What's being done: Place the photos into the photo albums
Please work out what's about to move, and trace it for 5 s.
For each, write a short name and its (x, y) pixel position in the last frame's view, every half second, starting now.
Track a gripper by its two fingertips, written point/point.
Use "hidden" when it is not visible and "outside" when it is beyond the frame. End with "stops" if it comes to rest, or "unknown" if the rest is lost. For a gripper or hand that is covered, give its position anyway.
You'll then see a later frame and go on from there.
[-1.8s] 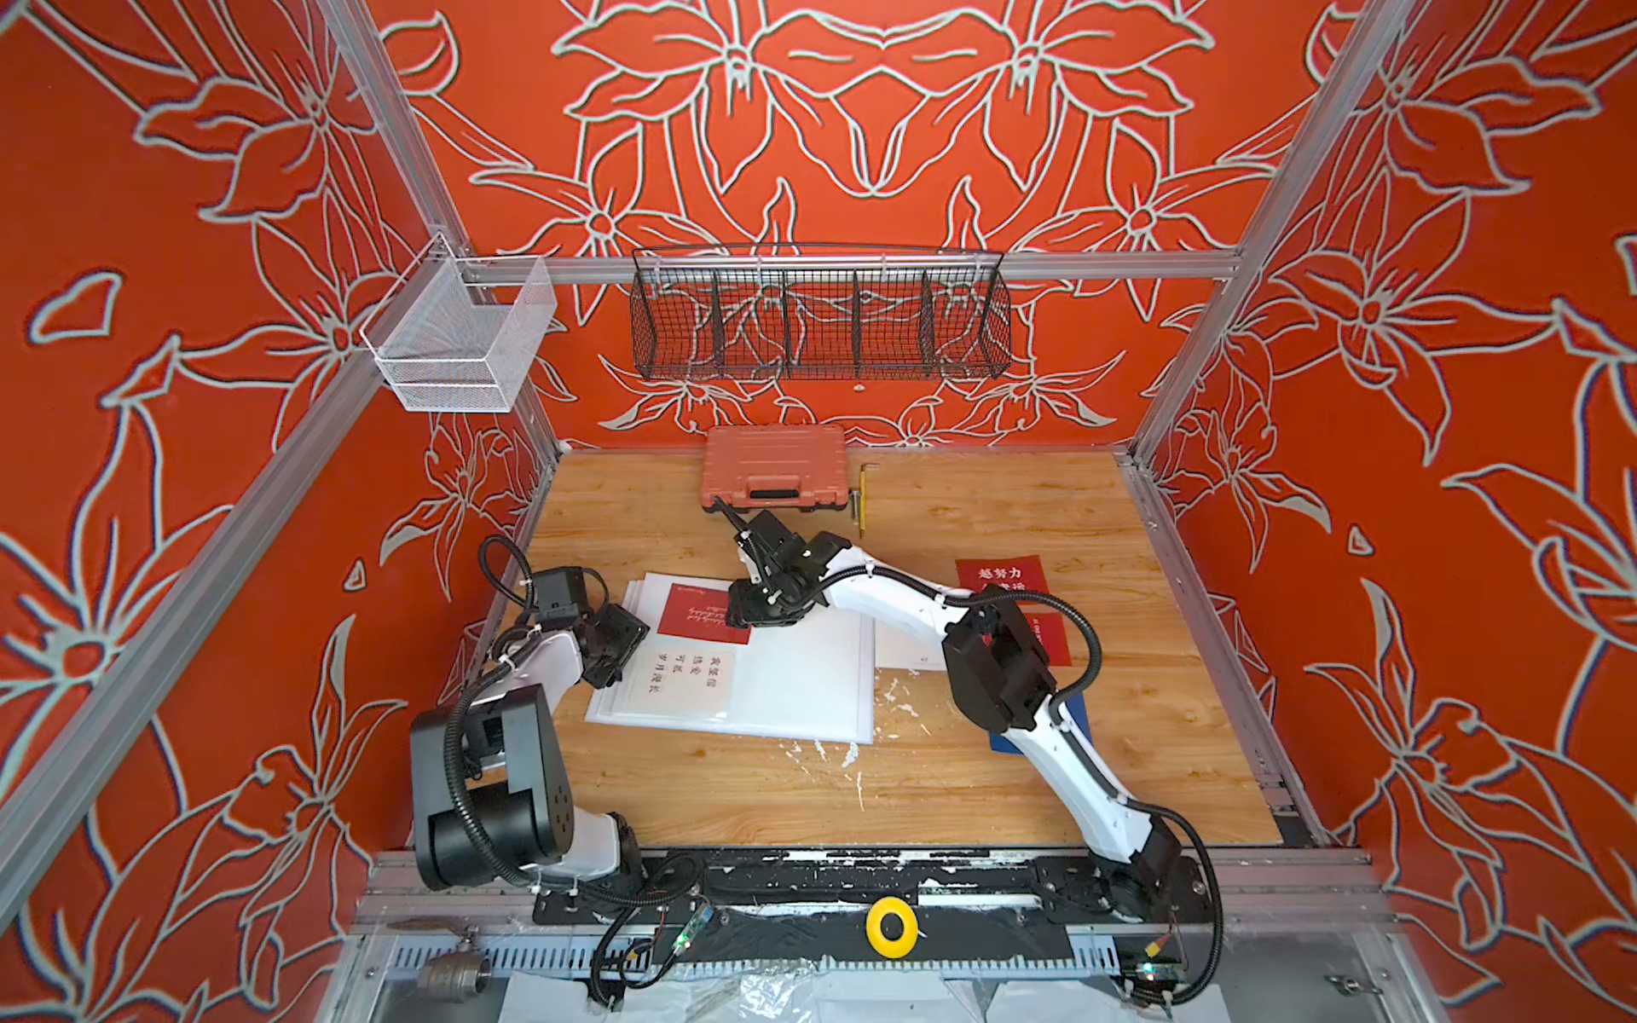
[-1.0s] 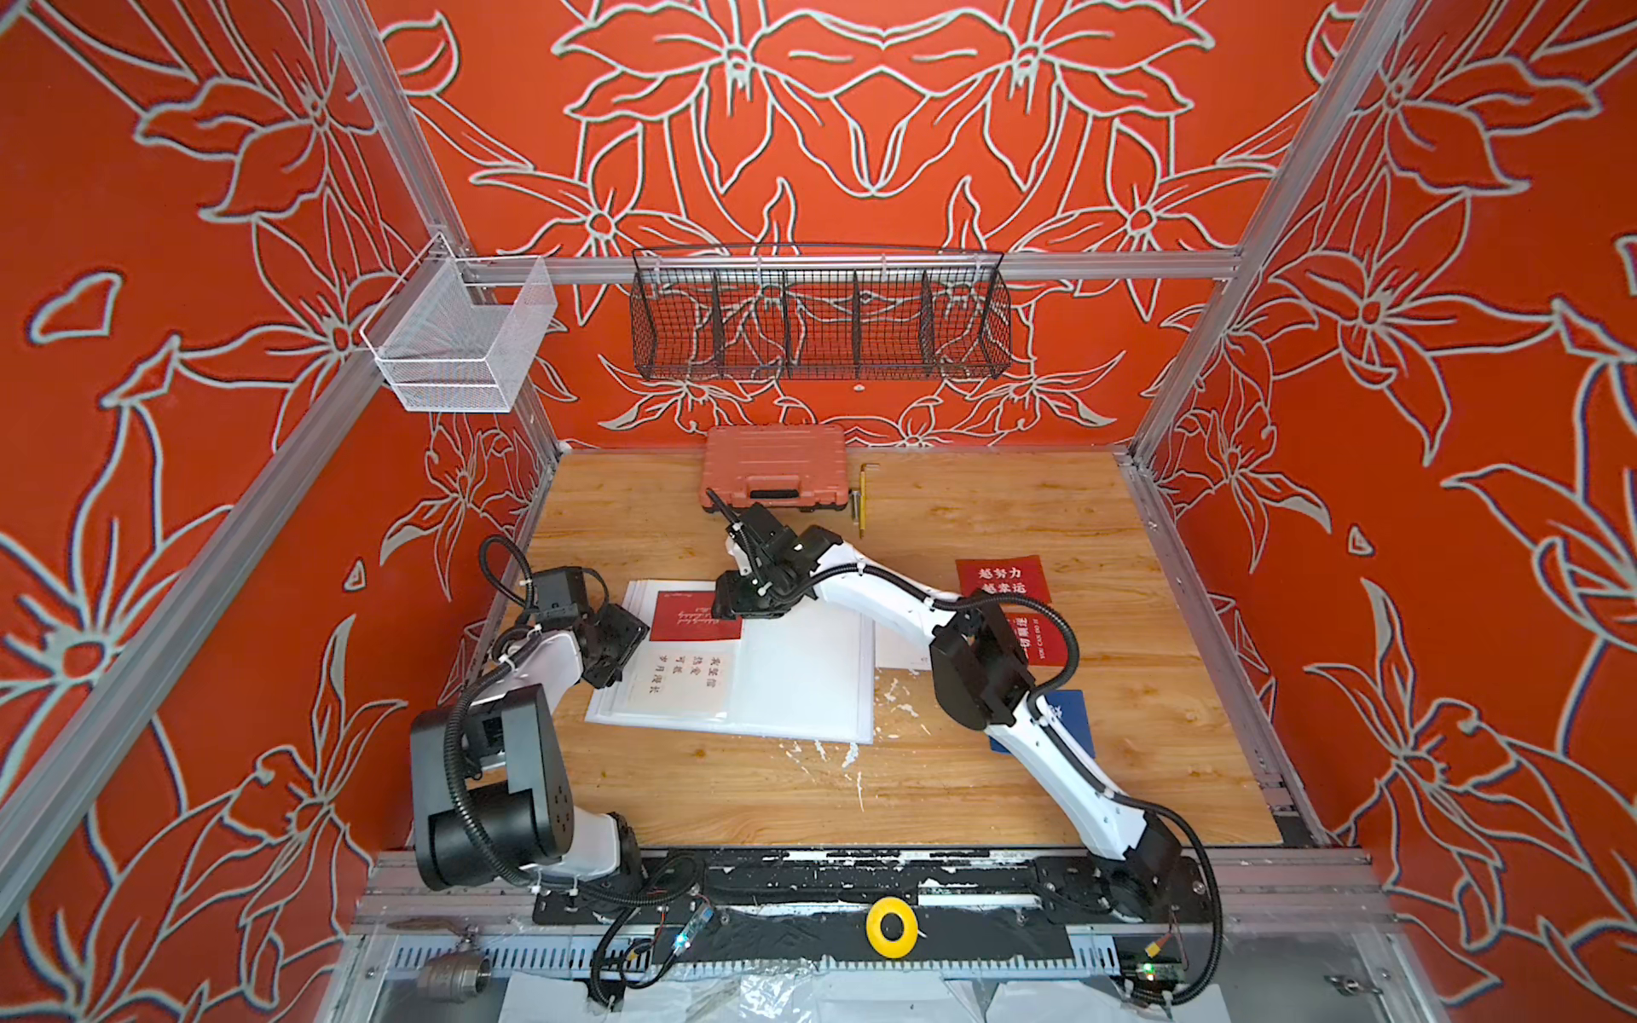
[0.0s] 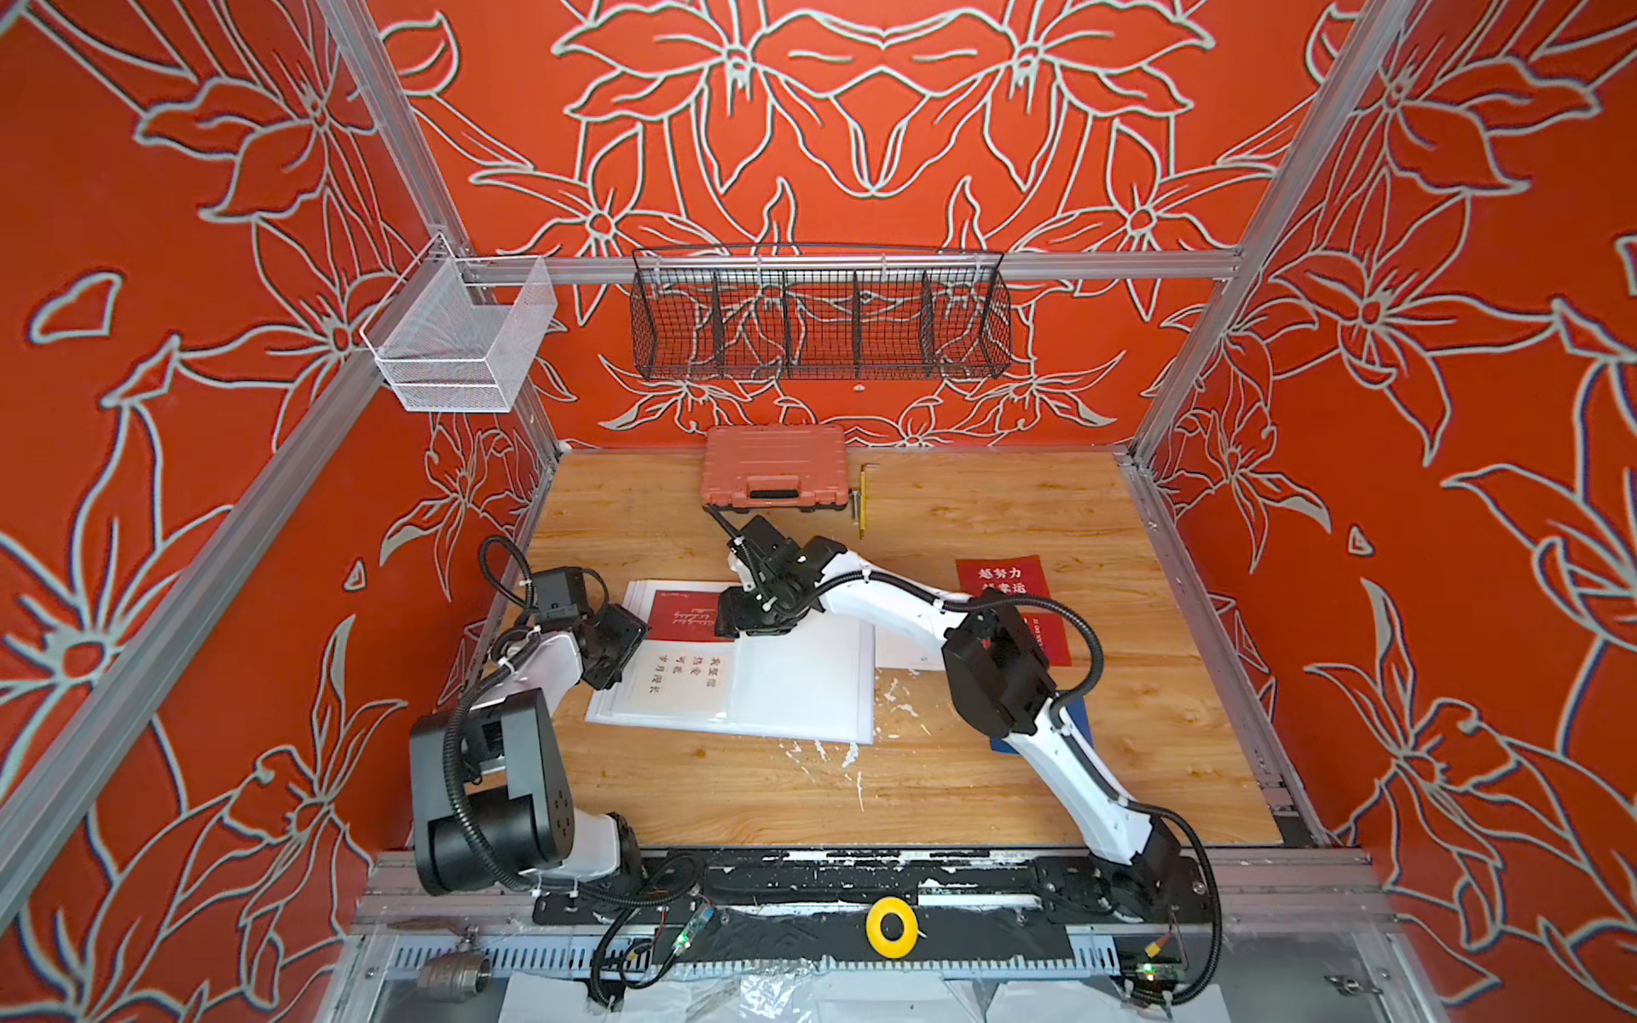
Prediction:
left gripper: (622, 680)/(629, 665) (647, 652)/(665, 634) (687, 638)/(711, 618) (787, 683)/(802, 666) (844, 712)/(855, 700) (853, 720)/(863, 710) (852, 721)/(862, 711) (851, 721)/(861, 711) (850, 721)/(860, 711) (839, 719)/(849, 709) (853, 706)/(865, 696)
right gripper: (719, 624)/(721, 637) (766, 621)/(771, 637) (813, 617)/(821, 635) (864, 607)/(874, 627) (906, 602)/(918, 621) stops

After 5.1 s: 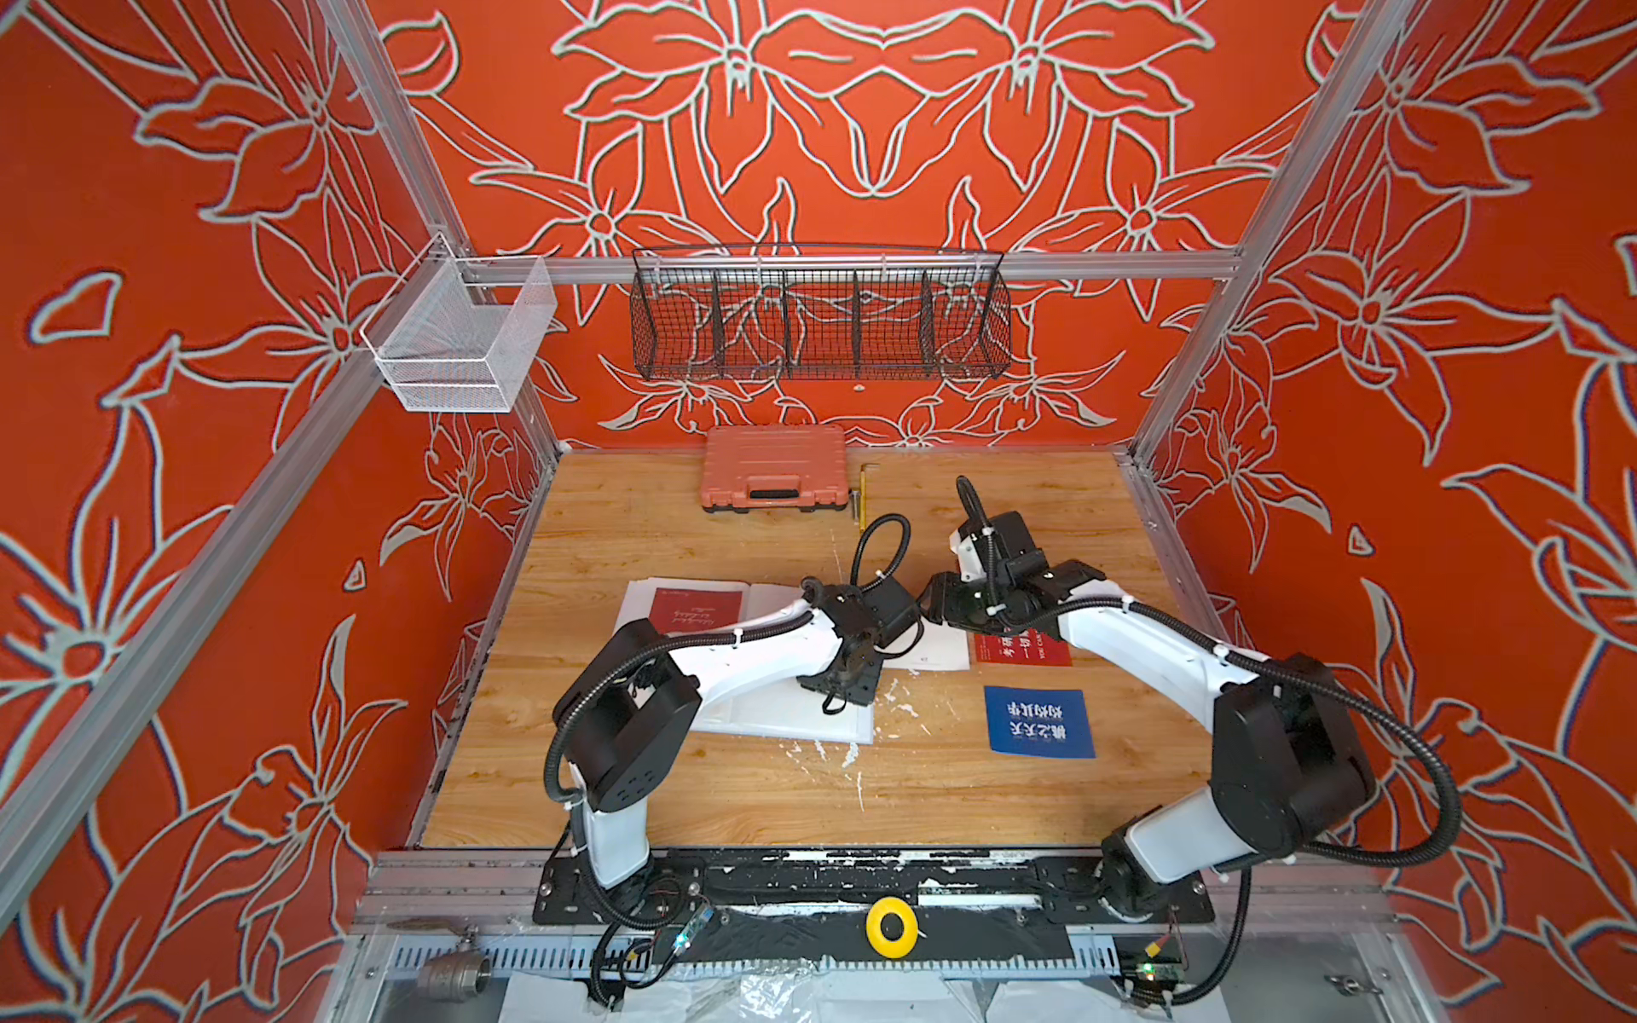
left gripper: (857, 703)/(870, 693) (859, 714)/(870, 704) (859, 716)/(870, 706) (855, 715)/(865, 704) (835, 714)/(845, 703) (806, 712)/(816, 702) (784, 710)/(794, 699) (775, 703)/(787, 692) (816, 703)/(829, 693) (836, 703)/(847, 693) (833, 703)/(843, 693)
right gripper: (918, 601)/(931, 619) (918, 601)/(931, 619) (918, 601)/(931, 619) (918, 601)/(931, 619) (918, 601)/(931, 619) (898, 610)/(911, 628) (856, 629)/(867, 647) (829, 646)/(843, 660) (853, 631)/(866, 646) (866, 631)/(878, 646) (863, 640)/(876, 655)

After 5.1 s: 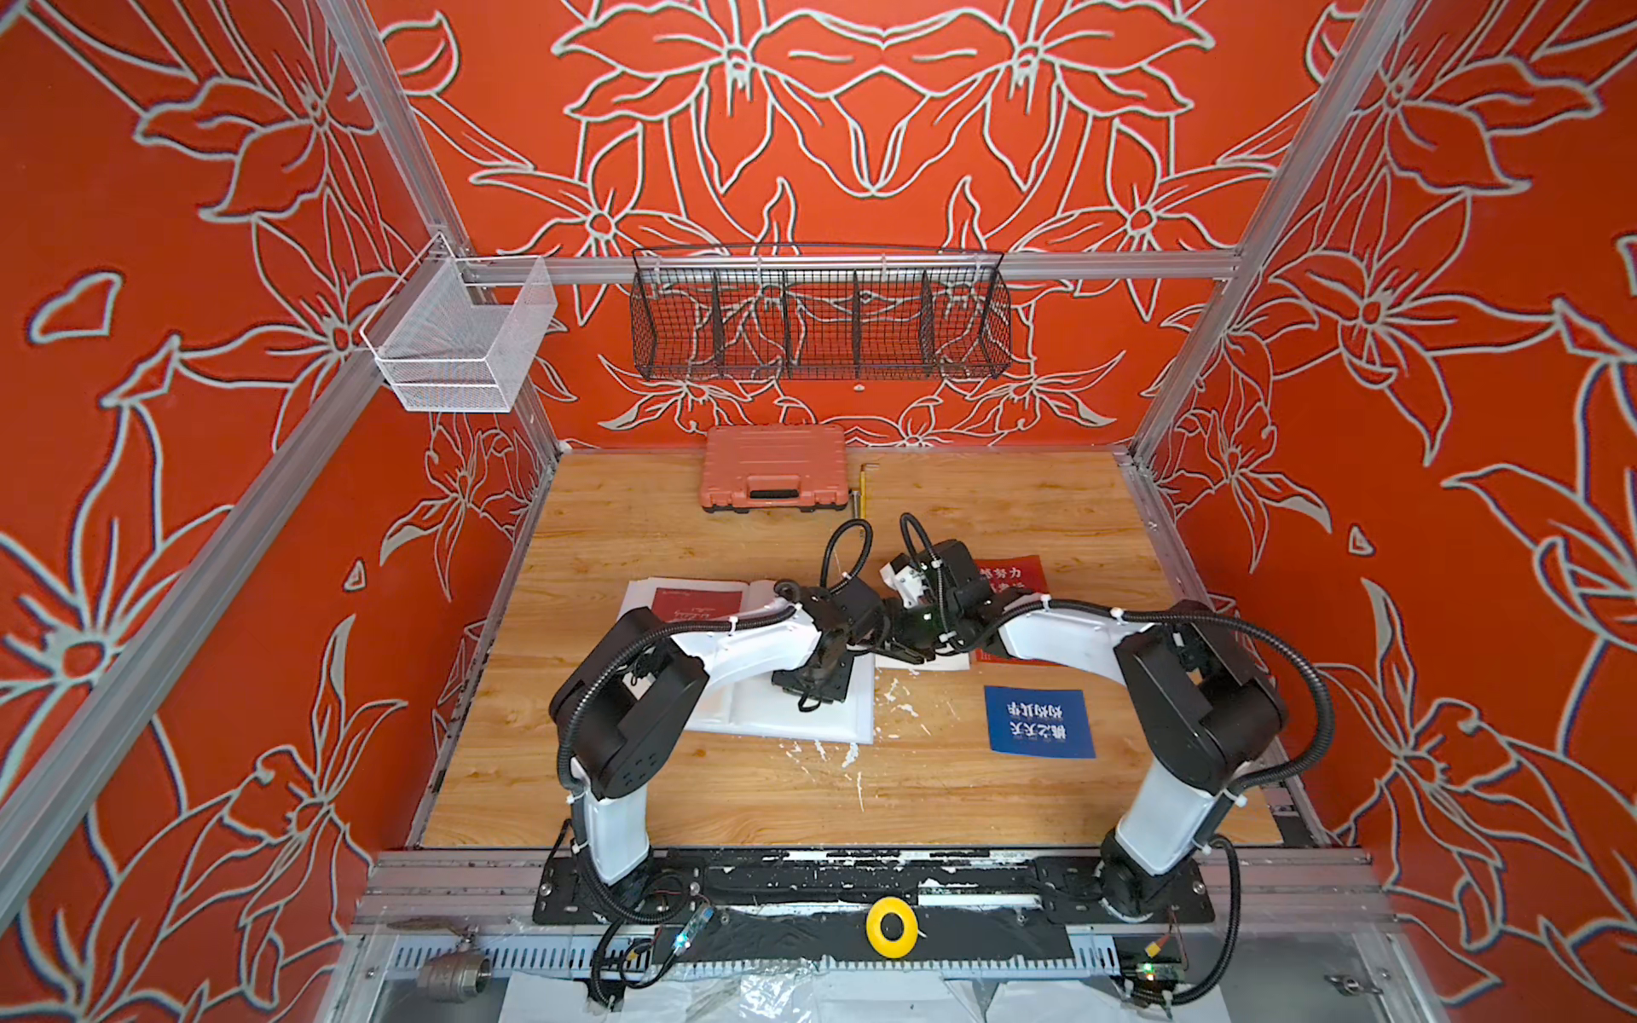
left gripper: (831, 703)/(842, 693) (822, 704)/(832, 694) (817, 707)/(827, 696) (812, 708)/(822, 698) (811, 708)/(821, 698) (811, 708)/(821, 698) (806, 706)/(816, 696) (797, 703)/(807, 693) (793, 703)/(803, 693) stops
right gripper: (862, 642)/(875, 657) (845, 654)/(858, 667) (837, 659)/(850, 671) (832, 662)/(845, 675) (829, 664)/(842, 675) (829, 665)/(842, 677) (826, 670)/(839, 681) (819, 673)/(832, 685) (814, 673)/(826, 686) stops

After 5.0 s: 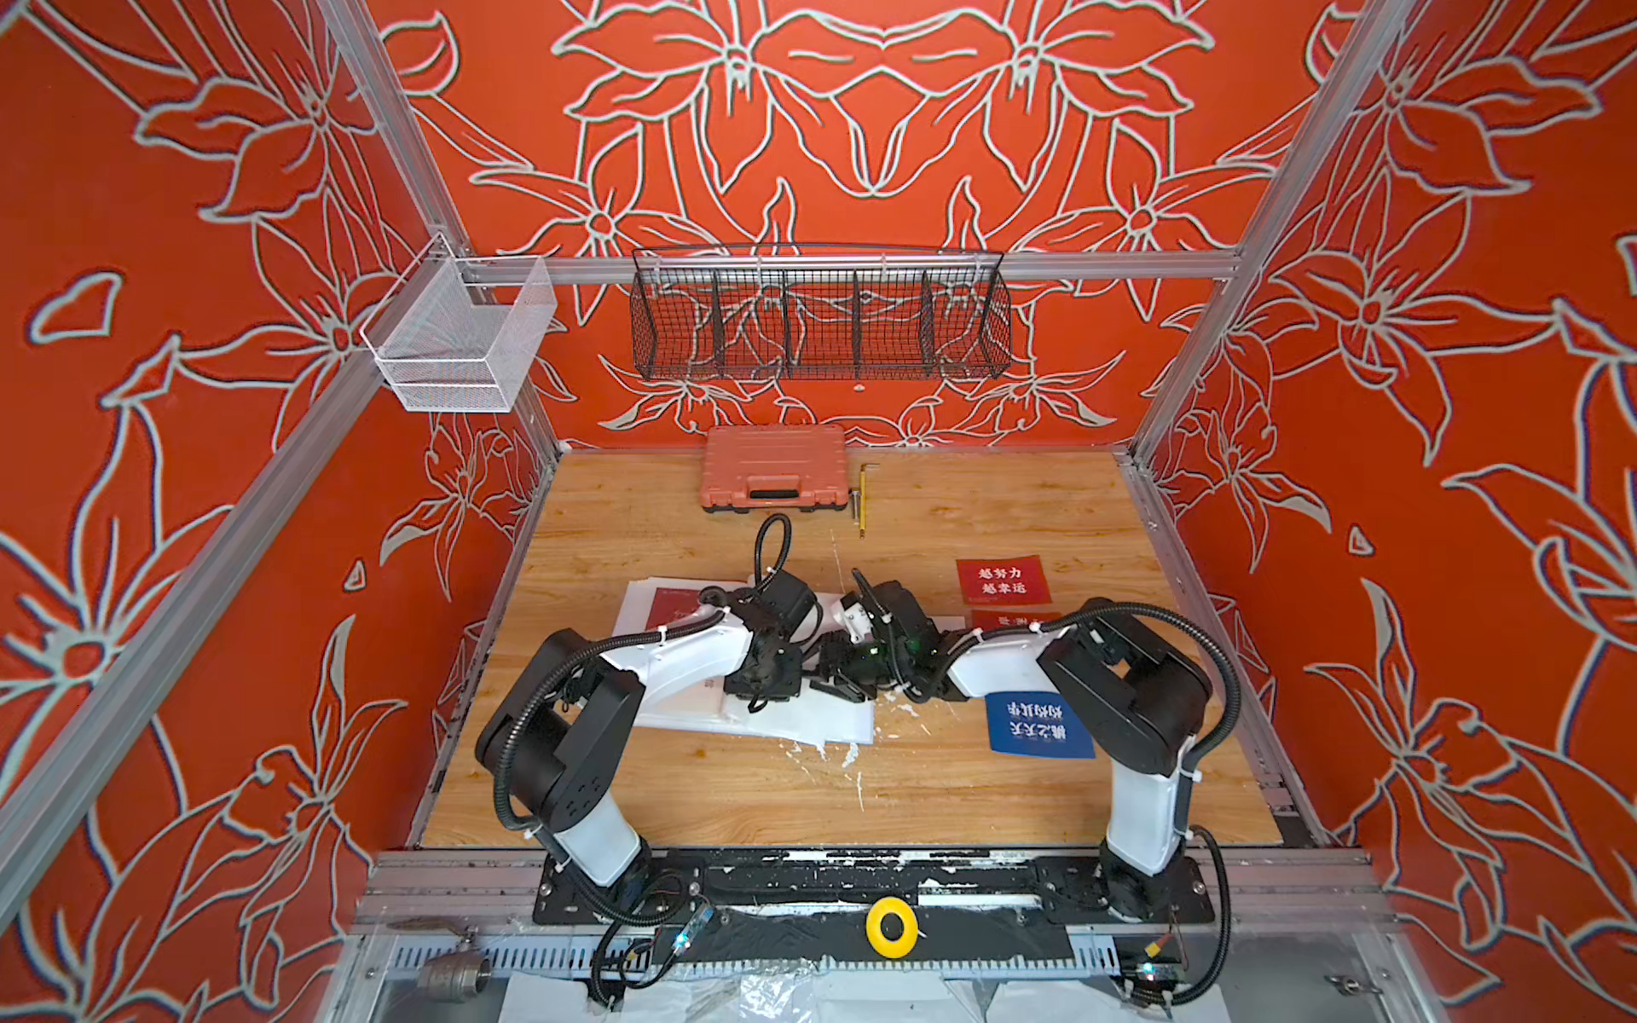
left gripper: (783, 701)/(795, 691) (775, 698)/(788, 688) (770, 691)/(785, 680) (724, 691)/(742, 675) (678, 698)/(701, 683) (700, 685)/(723, 669) (758, 658)/(780, 644) (852, 637)/(870, 629) (888, 652)/(900, 642) stops
right gripper: (803, 675)/(816, 688) (795, 668)/(808, 683) (795, 652)/(808, 670) (757, 609)/(770, 627) (678, 601)/(691, 621) (715, 577)/(729, 595) (835, 573)/(850, 586) (934, 614)/(944, 627) (952, 629)/(964, 642) stops

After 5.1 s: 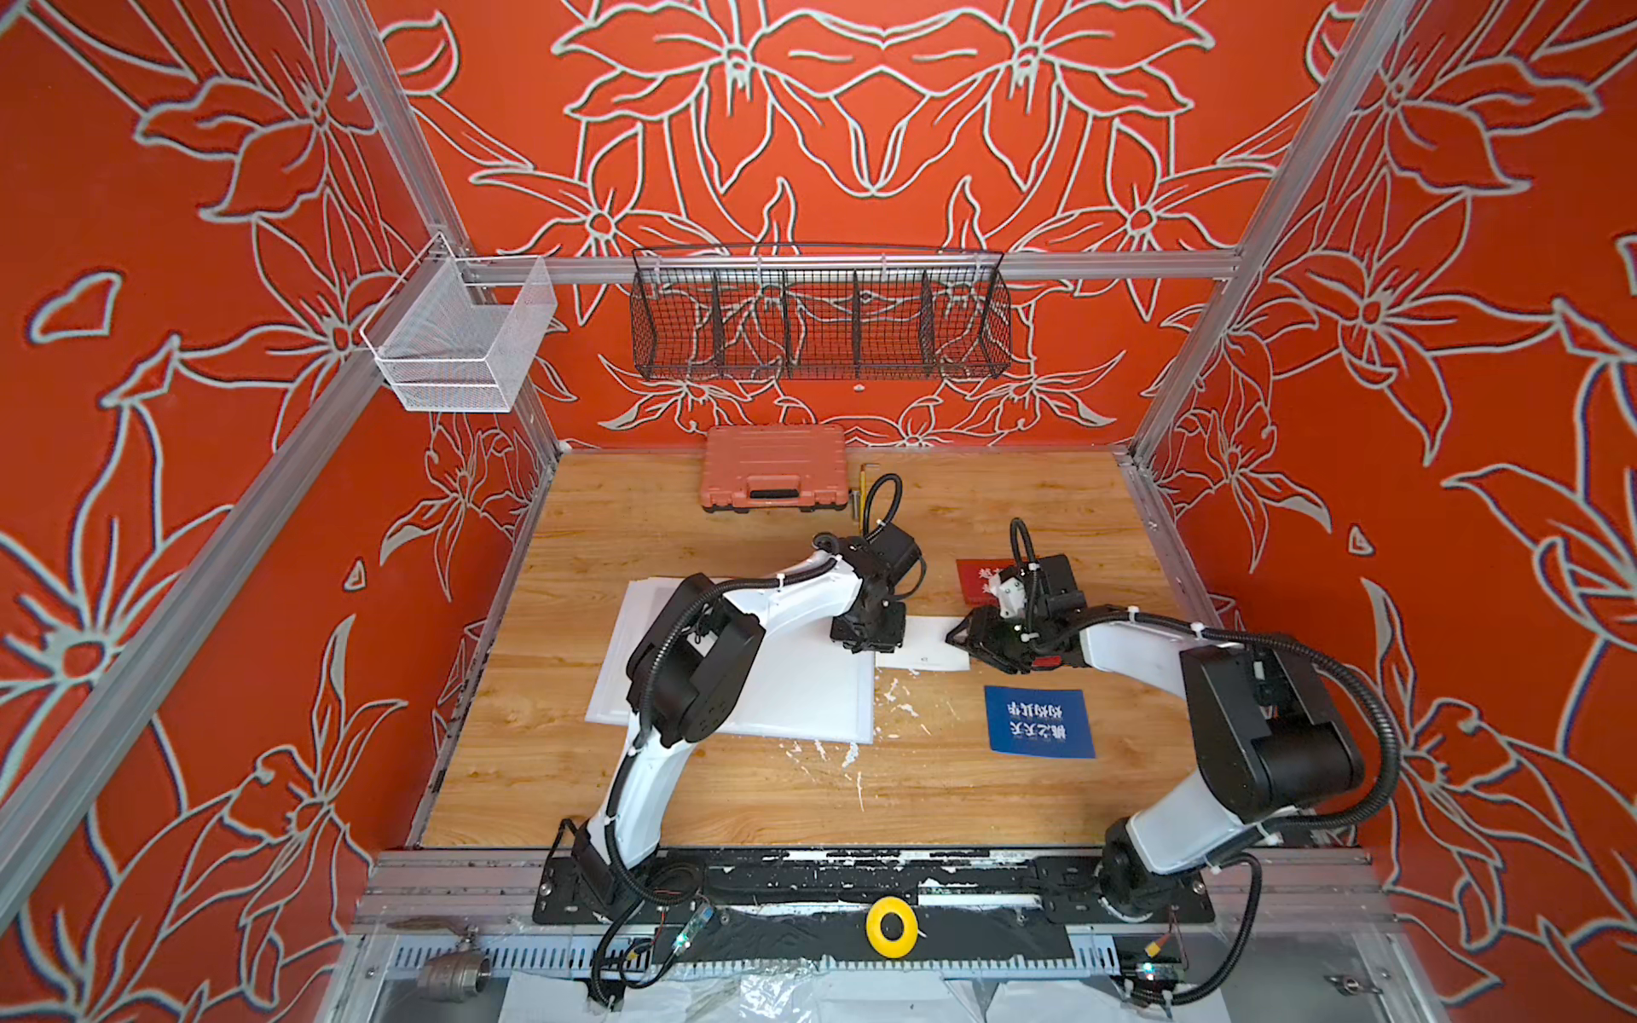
white photo card: (921, 642) (918, 639) (917, 638) (918, 635) (932, 622) (922, 613) (843, 628) (795, 614) (783, 612) (770, 611) (739, 613)
left gripper: (885, 652)/(895, 644) (885, 652)/(895, 644) (885, 652)/(895, 644) (884, 650)/(895, 643) (879, 638)/(895, 630) (797, 621)/(820, 612) (680, 660)/(702, 644) (635, 691)/(655, 674) (627, 696)/(642, 680) (619, 701)/(629, 685) (621, 709)/(631, 693)
right gripper: (944, 637)/(959, 647) (939, 629)/(954, 642) (937, 628)/(949, 638) (939, 625)/(946, 633) (959, 616)/(965, 624) (950, 608)/(956, 618) (873, 620)/(878, 631) (821, 606)/(827, 616) (811, 606)/(816, 616) (801, 606)/(806, 616) (767, 608)/(774, 618)

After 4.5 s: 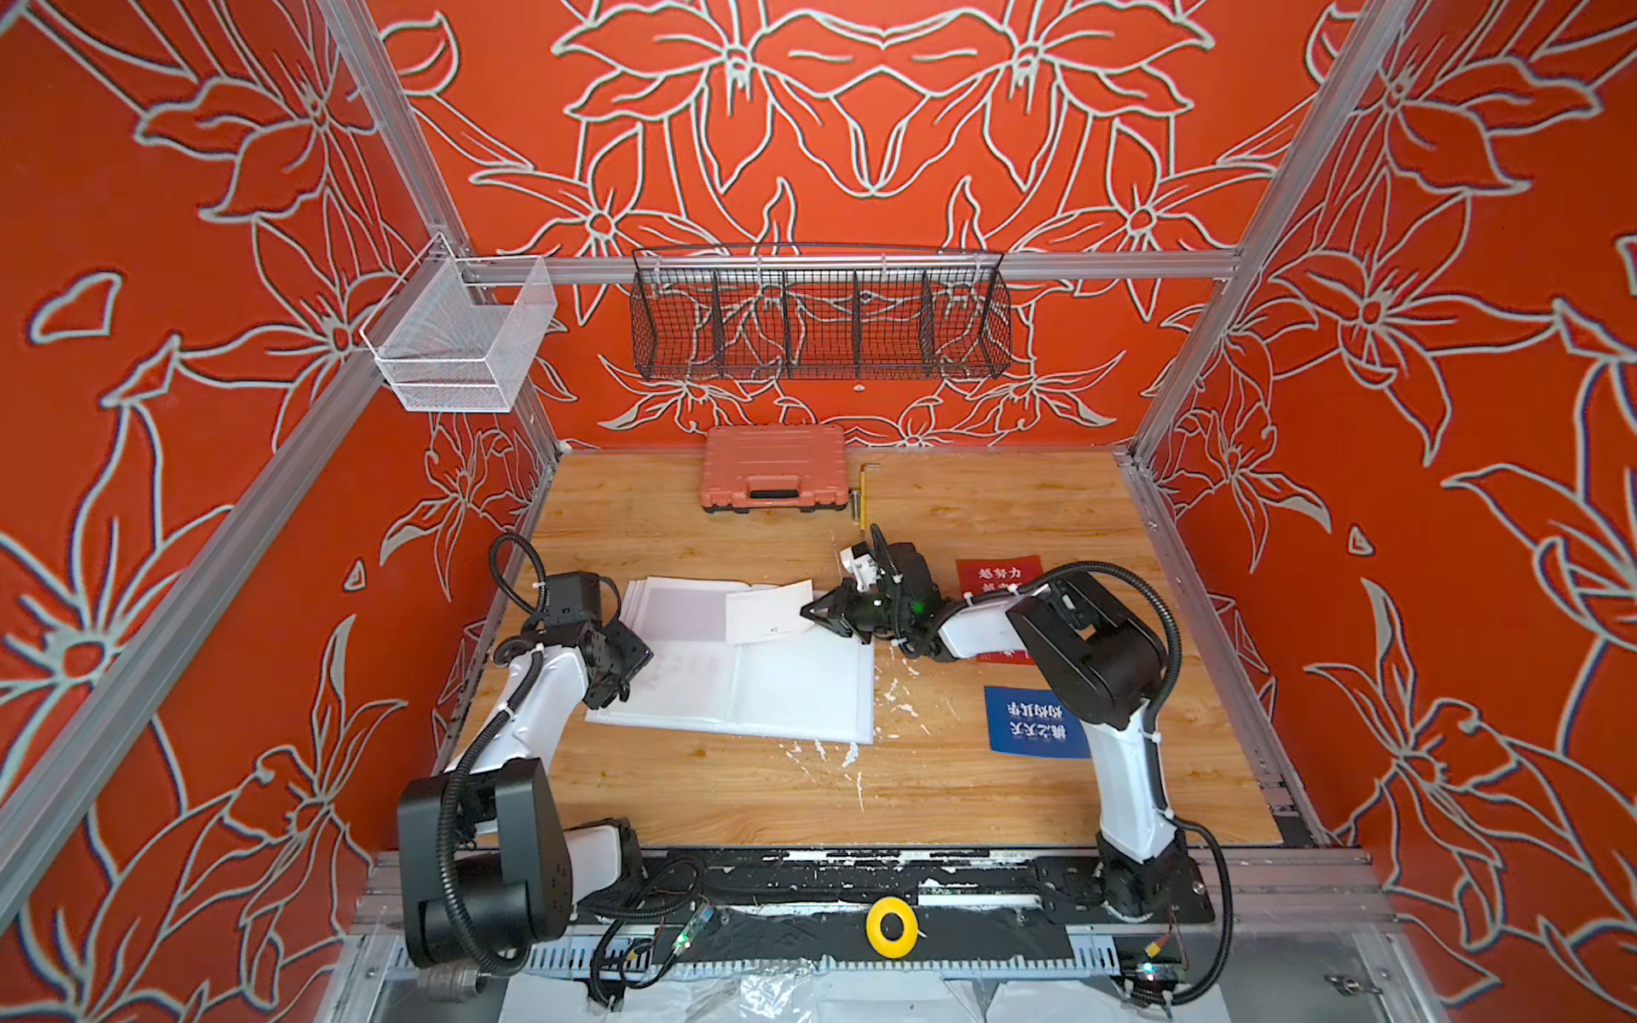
white photo card: (770, 611) (739, 613) (719, 614) (715, 614) (710, 614) (703, 614) (689, 616) stops
right gripper: (801, 606)/(806, 616) (767, 608)/(774, 618) (748, 610)/(755, 620) (752, 614)/(758, 622) (750, 616)/(755, 624) (727, 614)/(729, 622) (706, 617)/(710, 625) (699, 622)/(704, 630) (703, 627)/(708, 637) (706, 632)/(711, 643) (745, 622)/(754, 636)

